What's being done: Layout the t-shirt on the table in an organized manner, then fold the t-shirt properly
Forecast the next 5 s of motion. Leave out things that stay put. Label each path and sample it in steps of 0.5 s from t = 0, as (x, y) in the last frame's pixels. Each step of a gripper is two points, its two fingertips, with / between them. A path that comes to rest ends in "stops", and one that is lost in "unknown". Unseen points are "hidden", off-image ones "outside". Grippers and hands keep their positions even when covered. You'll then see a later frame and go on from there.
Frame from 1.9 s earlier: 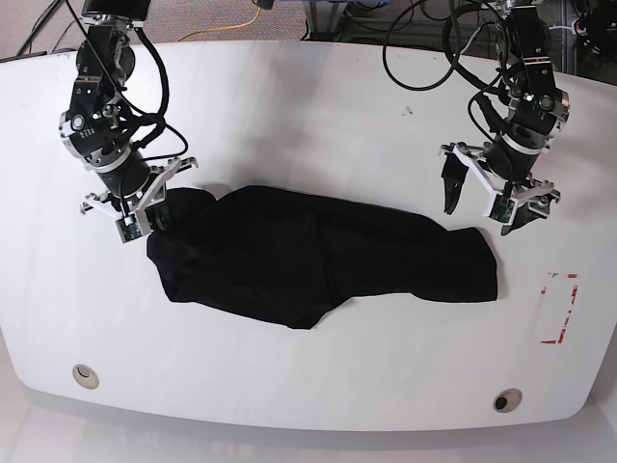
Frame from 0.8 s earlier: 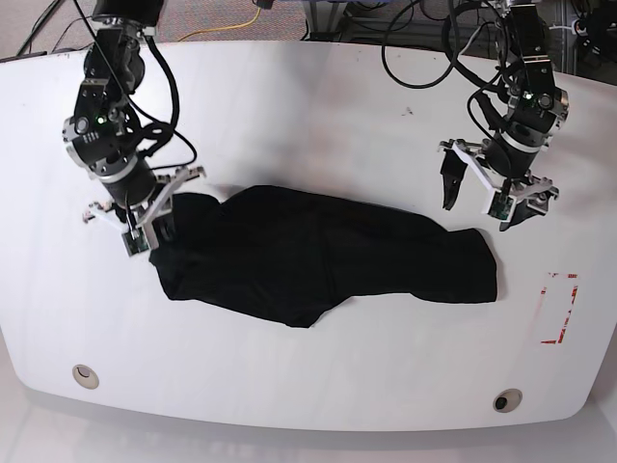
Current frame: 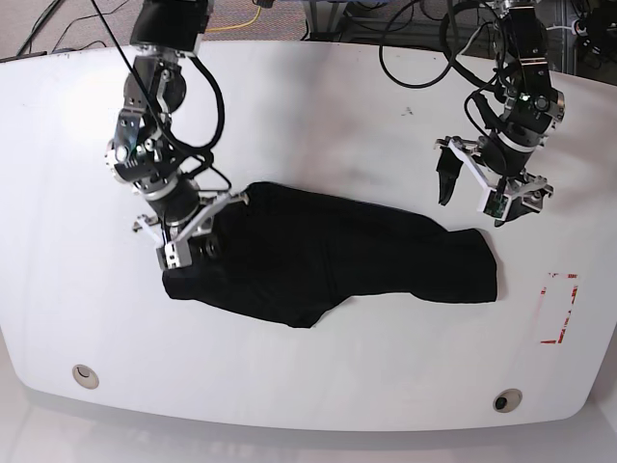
black t-shirt: (316, 254) (315, 254) (321, 256) (333, 258) (351, 259) (356, 257) stops
robot's left gripper: (494, 227)/(446, 208) (488, 230)/(440, 212) (479, 226)/(435, 210) (476, 228)/(432, 215) (481, 224)/(435, 209) (488, 216)/(442, 202) (483, 216)/(436, 202) (489, 216)/(442, 202) (485, 215)/(454, 207) (486, 211)/(439, 198) (487, 208)/(438, 194)
robot's right gripper: (220, 263)/(217, 263) (205, 258)/(202, 258) (217, 270)/(214, 271) (303, 266)/(300, 267) (364, 262)/(359, 268) (384, 212)/(360, 244) (348, 178)/(328, 211) (280, 236)/(249, 260) (315, 244)/(292, 262) (335, 243)/(326, 251) (364, 226)/(320, 260)

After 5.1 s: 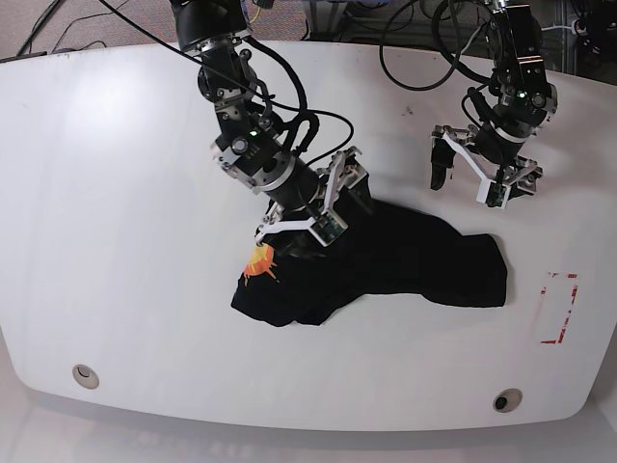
robot's left gripper: (487, 208)/(438, 193) (472, 206)/(451, 199) (484, 209)/(446, 198) (484, 184)/(437, 169) (489, 195)/(440, 179) (491, 200)/(441, 184) (503, 208)/(453, 190) (531, 224)/(480, 208) (581, 233)/(529, 223) (590, 230)/(539, 222) (588, 231)/(537, 222)
robot's right gripper: (365, 221)/(322, 256) (372, 152)/(342, 190) (380, 127)/(359, 162) (376, 120)/(356, 153) (368, 125)/(348, 160) (354, 161)/(328, 196) (335, 201)/(306, 234) (355, 215)/(328, 248) (375, 234)/(348, 266) (392, 212)/(370, 245) (386, 223)/(361, 255)

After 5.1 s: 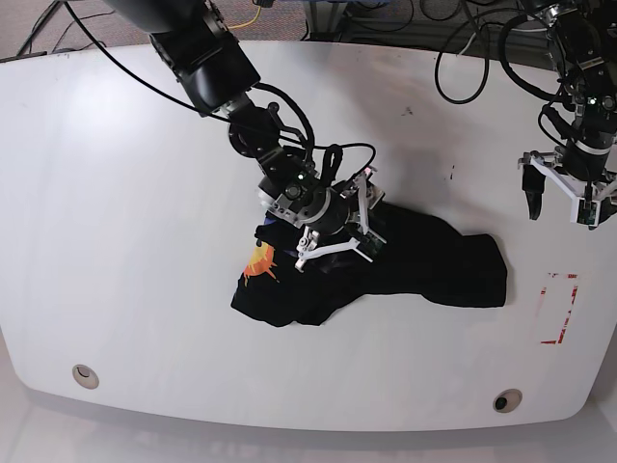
black t-shirt: (355, 254) (355, 254) (355, 254) (355, 257) (340, 260) (306, 266) stops
robot's left gripper: (588, 231)/(537, 222) (588, 231)/(537, 222) (588, 231)/(537, 222) (587, 231)/(536, 222) (575, 233)/(524, 222) (565, 239)/(513, 227) (515, 233)/(466, 210) (498, 245)/(446, 225) (478, 227)/(430, 212) (490, 232)/(442, 225) (477, 243)/(431, 239)
robot's right gripper: (382, 226)/(356, 258) (359, 234)/(342, 254) (354, 240)/(352, 242) (311, 290)/(309, 291) (211, 309)/(208, 310) (146, 298)/(143, 298) (143, 276)/(141, 276) (145, 273)/(142, 273) (150, 271)/(148, 271) stops

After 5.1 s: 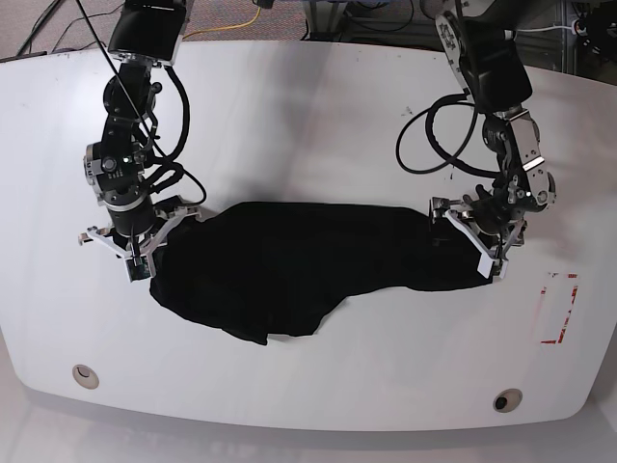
black t-shirt: (305, 263) (304, 263) (311, 274) (318, 284) (326, 294) (326, 362) (320, 405) (331, 348) (325, 266) (322, 229) (322, 221)
robot's left gripper: (475, 248)/(429, 244) (450, 251)/(423, 247) (462, 261)/(458, 260) (510, 294)/(506, 292) (529, 335)/(525, 334) (551, 423)/(546, 422) outside (540, 389)/(535, 388) (530, 244)/(526, 243) (516, 186)/(511, 184) (546, 167)/(505, 155)
robot's right gripper: (154, 271)/(151, 272) (154, 271)/(151, 272) (150, 270)/(148, 271) (131, 275)/(128, 275) (116, 295)/(113, 295) (96, 367)/(93, 368) (85, 417)/(82, 417) (107, 329)/(105, 330) (146, 230)/(144, 230) (158, 195)/(156, 196) (152, 185)/(150, 186)

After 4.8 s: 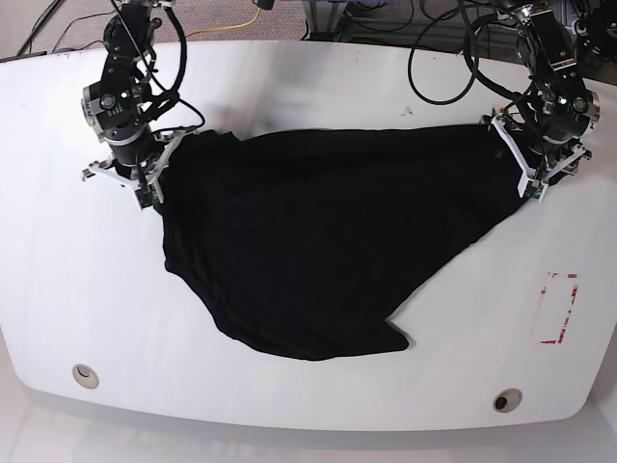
black t-shirt: (323, 224) (321, 216) (317, 212) (317, 212) (317, 212) (317, 212) (317, 212) (317, 212) (306, 213) (296, 214) (279, 212)
robot's left gripper: (535, 171)/(497, 159) (561, 163)/(520, 151) (566, 189)/(524, 175) (555, 202)/(512, 189) (583, 183)/(541, 174) (602, 165)/(580, 164) (591, 167)/(590, 166) (590, 164)/(590, 164) (590, 164)/(589, 164) (590, 166)/(589, 166) (576, 169)/(575, 169)
robot's right gripper: (155, 191)/(153, 192) (158, 169)/(149, 172) (181, 174)/(131, 187) (199, 235)/(147, 254) (243, 260)/(197, 282) (301, 269)/(290, 278) (316, 295)/(315, 296) (298, 294)/(297, 295) (243, 296)/(242, 296) (196, 281)/(195, 281) (166, 262)/(165, 262)

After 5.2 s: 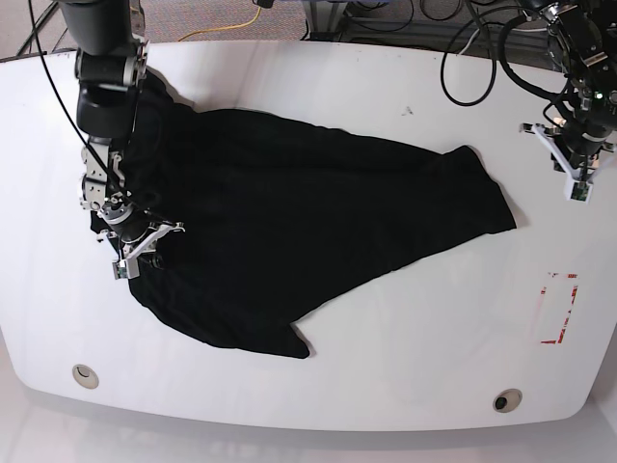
black t-shirt: (271, 210) (271, 208) (272, 208) (272, 209) (276, 210) (279, 211) (295, 212) (298, 205) stops
robot's left gripper: (561, 173)/(560, 173) (544, 205)/(534, 203) (555, 219)/(515, 219) (531, 222)/(495, 226) (509, 229)/(486, 231) (498, 259)/(496, 259) (527, 331)/(525, 331) (509, 336)/(506, 336) (506, 316)/(503, 316) (507, 306)/(505, 305) (508, 308)/(506, 307)
robot's right gripper: (164, 258)/(163, 258) (187, 253)/(186, 253) (193, 250)/(192, 251) (194, 250)/(192, 250) (193, 250)/(192, 250) (193, 250)/(192, 250) (194, 241)/(192, 241) (180, 272)/(147, 276) (178, 317)/(135, 312) (189, 291)/(150, 286) (213, 284)/(187, 283)

